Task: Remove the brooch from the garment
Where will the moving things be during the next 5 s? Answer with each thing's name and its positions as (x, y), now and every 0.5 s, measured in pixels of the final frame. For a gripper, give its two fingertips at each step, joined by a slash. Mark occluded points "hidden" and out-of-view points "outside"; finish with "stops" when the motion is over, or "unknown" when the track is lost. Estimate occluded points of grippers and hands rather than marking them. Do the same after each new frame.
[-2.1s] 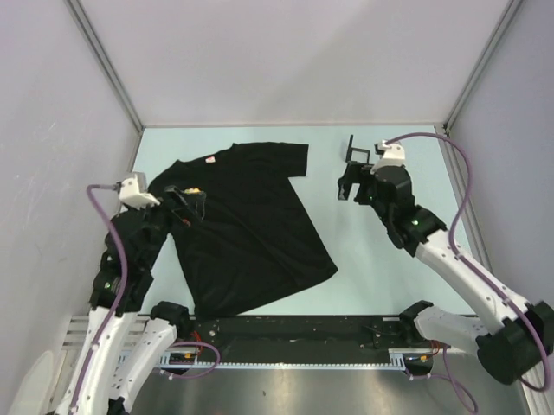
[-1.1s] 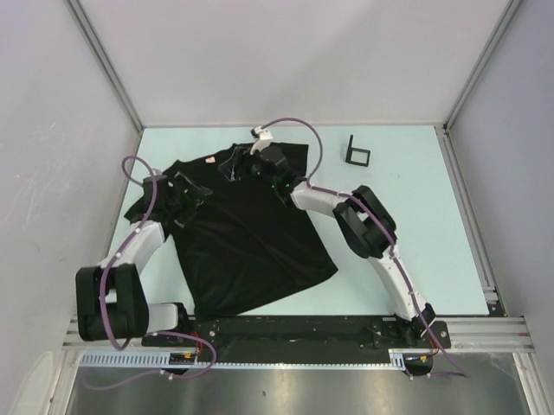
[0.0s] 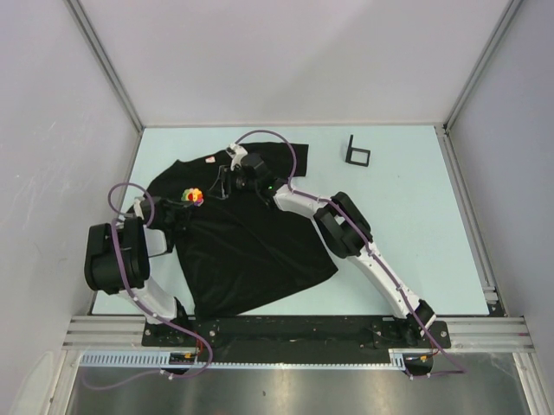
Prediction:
robot's left gripper: (189, 211)/(190, 202) (189, 206)/(190, 200) (193, 192)/(193, 192) (198, 185)/(198, 185) (199, 189)/(199, 189) (200, 190)/(200, 190) (200, 192)/(200, 192) (200, 192)/(202, 190) (187, 203)/(194, 190) (197, 199)/(200, 192) (196, 191)/(196, 191)
robot's right gripper: (210, 194)/(216, 193) (211, 193)/(217, 192) (209, 190)/(216, 189) (215, 186)/(222, 185) (210, 190)/(219, 188) (208, 193)/(216, 191) (207, 193)/(214, 192) (208, 191)/(208, 191) (211, 191)/(211, 191) (211, 192)/(211, 192) (218, 187)/(224, 187)

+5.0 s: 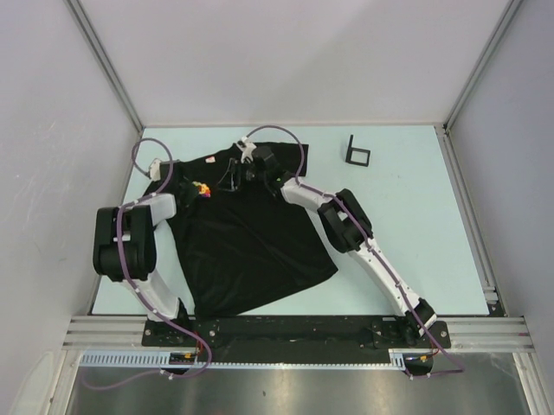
robot's left gripper: (196, 191)/(196, 191) (192, 184)/(192, 184) (209, 188)/(209, 188) (210, 194)/(220, 193) (194, 195)/(205, 188) (200, 200)/(204, 195) (190, 196)/(194, 190) (189, 203)/(192, 198) (199, 200)/(202, 194) (201, 195)/(204, 190) (203, 194)/(204, 191)
robot's right gripper: (218, 187)/(225, 187) (231, 185)/(238, 186) (233, 183)/(239, 184) (235, 179)/(240, 180) (213, 184)/(221, 184) (212, 186)/(217, 187) (211, 189)/(211, 189) stops

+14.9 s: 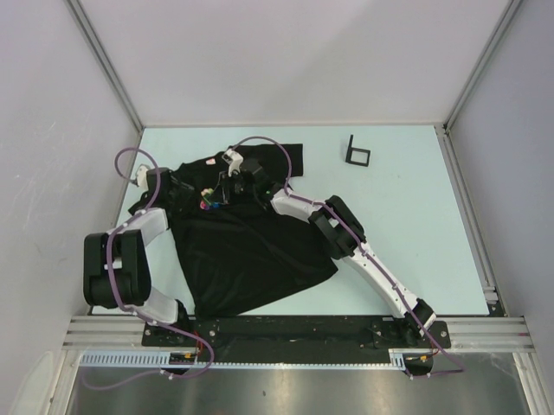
rainbow flower brooch: (209, 199) (209, 199) (215, 198) (232, 195) (287, 160) (296, 150) (292, 152) stops
robot's left gripper: (186, 194)/(190, 187) (194, 202)/(199, 193) (190, 205)/(195, 192) (193, 190)/(201, 179) (241, 162)/(248, 157) (279, 155)/(284, 152) (283, 159)/(287, 157) (279, 156)/(283, 153) (285, 156)/(287, 153) stops
robot's right gripper: (211, 199)/(212, 198) (211, 199)/(213, 198) (216, 198)/(218, 197) (232, 194)/(233, 193) (291, 158)/(292, 158) (300, 147)/(301, 148) (294, 150)/(295, 151) (295, 153)/(295, 153) (292, 153)/(293, 153) stops

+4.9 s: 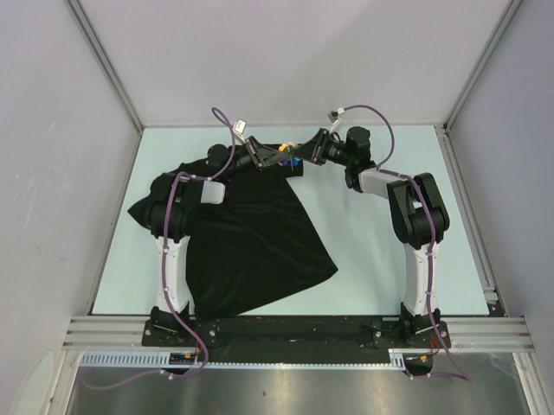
rainbow flower brooch: (290, 154) (289, 154) (289, 157) (277, 166) (273, 168) stops
robot's left gripper: (287, 156)/(288, 155) (287, 155)/(287, 155) (286, 159)/(286, 159) (274, 166)/(274, 166) (271, 171)/(271, 171) stops
robot's right gripper: (290, 153)/(291, 153) (289, 153)/(290, 153) (286, 154)/(293, 157) (285, 159)/(295, 164) (282, 167)/(287, 170) (270, 177)/(275, 179) (272, 181)/(276, 181) (271, 185)/(271, 185) (271, 182)/(271, 182) (271, 183)/(279, 185) (277, 178)/(285, 180)

